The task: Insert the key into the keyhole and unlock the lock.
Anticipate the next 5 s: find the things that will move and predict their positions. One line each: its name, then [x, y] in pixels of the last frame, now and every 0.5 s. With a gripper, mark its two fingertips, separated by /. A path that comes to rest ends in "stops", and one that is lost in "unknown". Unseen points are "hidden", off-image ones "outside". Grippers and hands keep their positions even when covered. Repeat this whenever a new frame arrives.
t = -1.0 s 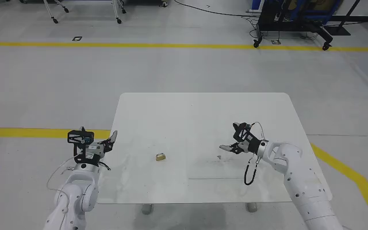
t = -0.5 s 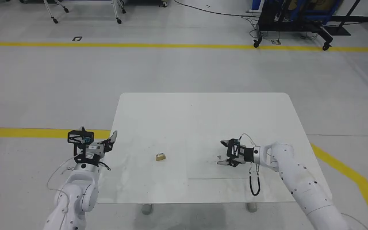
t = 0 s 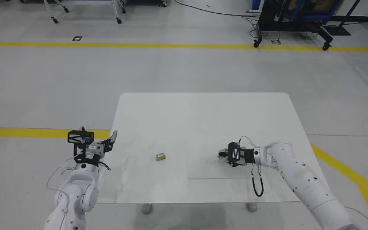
small silver key: [219, 157] [219, 155] [229, 148] [232, 146] [221, 145] [202, 146] [187, 147] [190, 141] [190, 139] [188, 137] [186, 142]
robot's left gripper: [83, 128]/[120, 132] [83, 128]/[120, 132] [83, 128]/[120, 132] [83, 128]/[120, 132] [113, 120]/[139, 126] [149, 122]/[157, 135] [181, 129]/[179, 139] [190, 135]/[189, 140] [192, 141]/[191, 142] [188, 138]/[188, 139] [185, 147]/[185, 147]
robot's right gripper: [218, 159]/[219, 155] [219, 155]/[219, 155] [230, 148]/[230, 147] [237, 144]/[237, 144] [221, 143]/[221, 143] [208, 146]/[208, 146] [189, 146]/[189, 146] [194, 138]/[194, 138] [193, 136]/[193, 136] [194, 140]/[192, 134] [191, 159]/[195, 136]

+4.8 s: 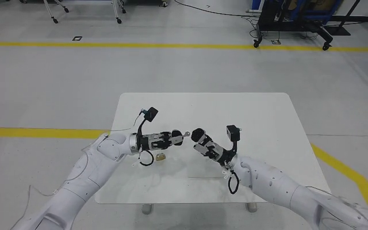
small silver key: [186, 135] [187, 151] [188, 160] [188, 163] [187, 163] [199, 152] [202, 150] stops
robot's left gripper: [184, 138]/[184, 138] [186, 158]/[186, 158] [186, 165]/[186, 165] [187, 167]/[187, 167] [186, 165]/[186, 165] [176, 147]/[176, 162] [167, 129]/[175, 148] [148, 145]/[157, 174] [153, 151]/[159, 167] [158, 151]/[163, 163] [162, 157]/[162, 157]
robot's right gripper: [196, 147]/[194, 132] [195, 167]/[197, 144] [192, 163]/[193, 154] [189, 166]/[189, 160] [188, 163]/[188, 163] [198, 153]/[198, 153] [204, 150]/[204, 150] stops

